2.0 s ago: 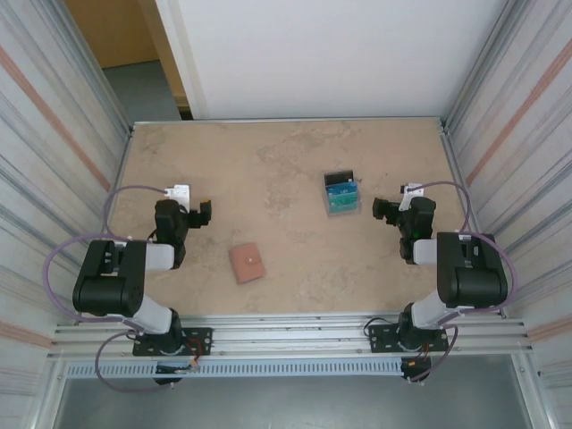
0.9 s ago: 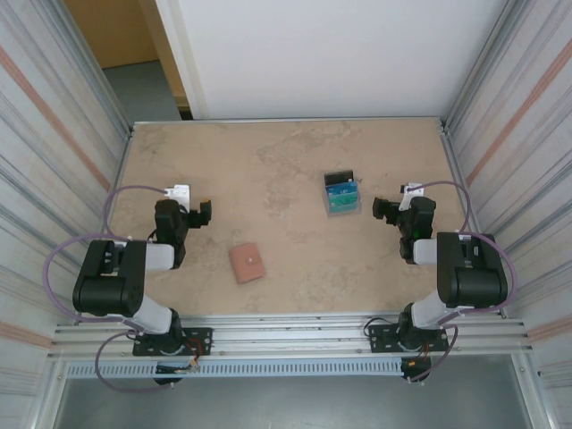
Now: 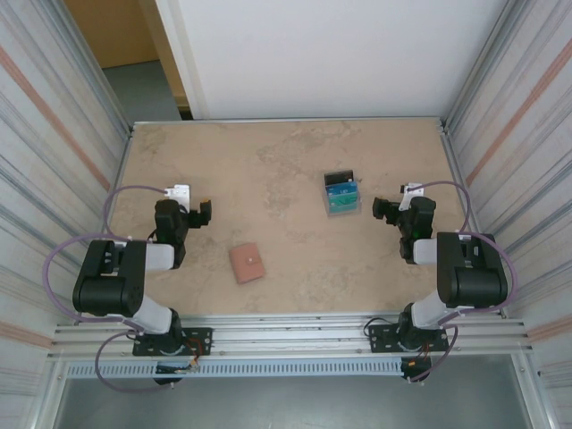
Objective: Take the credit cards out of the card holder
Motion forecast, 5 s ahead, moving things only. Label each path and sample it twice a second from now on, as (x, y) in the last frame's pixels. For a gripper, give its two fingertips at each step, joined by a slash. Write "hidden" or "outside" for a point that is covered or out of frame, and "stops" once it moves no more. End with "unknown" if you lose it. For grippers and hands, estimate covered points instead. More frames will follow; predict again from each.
pink card holder: (247, 263) (247, 263) (247, 263) hidden (247, 263) (247, 263) hidden hidden (265, 258) (268, 257) (270, 257)
robot's left gripper: (172, 199)/(203, 200) (161, 195)/(193, 192) (189, 209)/(223, 206) (224, 251)/(257, 250) (231, 262)/(263, 261) (232, 268)/(263, 267) (235, 267)/(264, 267) (242, 264)/(267, 267) (250, 259)/(274, 265) (259, 255)/(280, 261) (259, 255)/(281, 261)
robot's right gripper: (384, 195)/(413, 199) (394, 189)/(424, 196) (403, 182)/(433, 194) (402, 197)/(433, 209) (401, 198)/(432, 211) (400, 199)/(431, 212) (397, 200)/(428, 212) (388, 209)/(418, 222) (358, 218)/(380, 233) (330, 232)/(351, 245) (316, 227)/(336, 238)

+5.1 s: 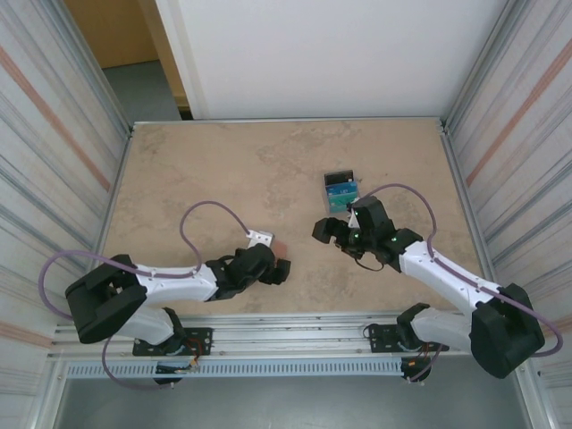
pink card holder: (271, 257) (272, 257) (276, 258) (280, 258) (283, 258) (288, 251) (292, 243) (297, 235) (297, 230) (298, 221) (295, 219)
robot's left gripper: (256, 254)/(285, 262) (245, 251)/(274, 250) (251, 262)/(273, 261) (255, 265)/(270, 265) (274, 266)/(278, 266) (279, 259)/(281, 258) (283, 247)/(284, 247) (287, 246)/(288, 245) (282, 243)/(292, 242) (257, 223)/(276, 229) (258, 223)/(275, 236)
robot's right gripper: (315, 228)/(336, 239) (317, 230)/(339, 241) (321, 229)/(343, 240) (321, 230)/(344, 241) (314, 231)/(337, 241) (307, 234)/(326, 243) (299, 230)/(314, 236) (296, 224)/(305, 227) (298, 222)/(300, 223) (304, 207)/(307, 207) (298, 205)/(300, 206)

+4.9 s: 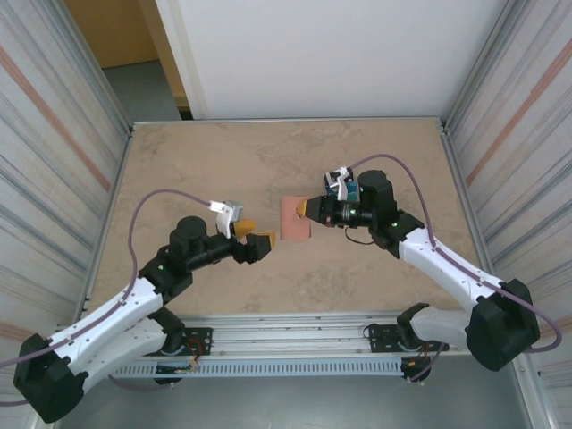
pink card holder: (296, 218) (290, 223) (288, 222) (283, 220) stops
robot's left gripper: (255, 223)/(274, 235) (272, 225)/(284, 237) (285, 230)/(289, 235) (279, 227)/(280, 228) stops
robot's right gripper: (299, 205)/(301, 206) (294, 209)/(296, 210) (290, 209)/(292, 209) (292, 209)/(304, 208) (281, 217)/(291, 215) (277, 217)/(290, 214) (280, 216)/(287, 215) (286, 215)/(287, 214) (290, 213)/(291, 213) (296, 212)/(297, 212) (298, 211)/(299, 211)

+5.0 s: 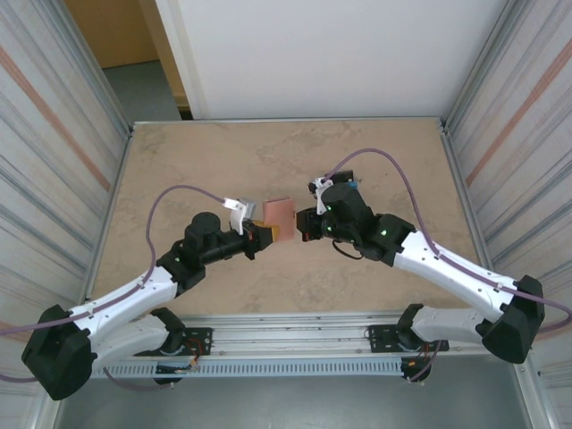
robot's left gripper: (276, 227)/(277, 228) (276, 228)/(278, 229) (280, 233)/(281, 234) (280, 237)/(281, 238) (281, 237)/(281, 238) (278, 232)/(280, 237) (278, 226)/(287, 237) (280, 225)/(291, 236) (278, 224)/(287, 228) stops
robot's right gripper: (298, 212)/(298, 212) (297, 216)/(310, 214) (306, 214)/(314, 210) (305, 221)/(311, 216) (299, 225)/(303, 221) (298, 225)/(299, 224) (303, 221)/(304, 221) (303, 218)/(304, 217) stops

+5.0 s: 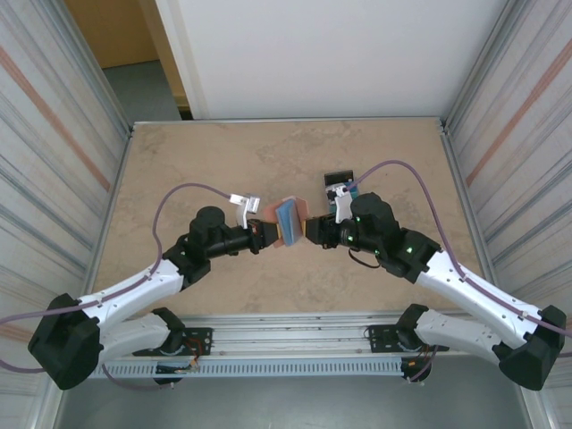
pink card holder: (288, 222) (293, 221) (298, 220) (300, 221) stops
robot's left gripper: (284, 226)/(284, 226) (286, 225)/(287, 225) (289, 225)/(289, 225) (291, 226)/(292, 226) (293, 226)/(293, 226) stops
robot's right gripper: (304, 219)/(310, 217) (296, 222)/(315, 215) (294, 222)/(319, 212) (293, 224)/(318, 215) (297, 224)/(321, 213) (301, 224)/(325, 213) (300, 227)/(326, 216) stops

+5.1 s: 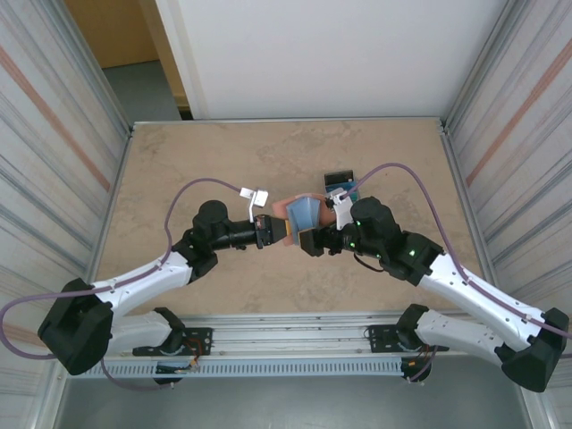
pink card holder: (304, 218) (304, 218) (305, 218) (307, 219) (311, 219) (313, 218) (313, 218) (309, 221) (296, 224) (294, 237) (293, 245)
robot's left gripper: (295, 224)/(296, 224) (296, 225)/(296, 225) (296, 225)/(297, 225) (296, 224)/(297, 225) (294, 223)/(299, 224) (297, 220)/(300, 221) (299, 218)/(303, 220) (298, 223)/(299, 223) (279, 224)/(281, 224) (271, 234)/(273, 235) (276, 245)/(278, 245)
robot's right gripper: (300, 228)/(323, 218) (302, 227)/(323, 217) (308, 223)/(323, 217) (312, 220)/(324, 216) (316, 218)/(327, 216) (316, 217)/(325, 215) (322, 215)/(323, 215) (315, 217)/(330, 214) (318, 215)/(347, 211) (305, 215)/(337, 211) (319, 215)/(339, 215)

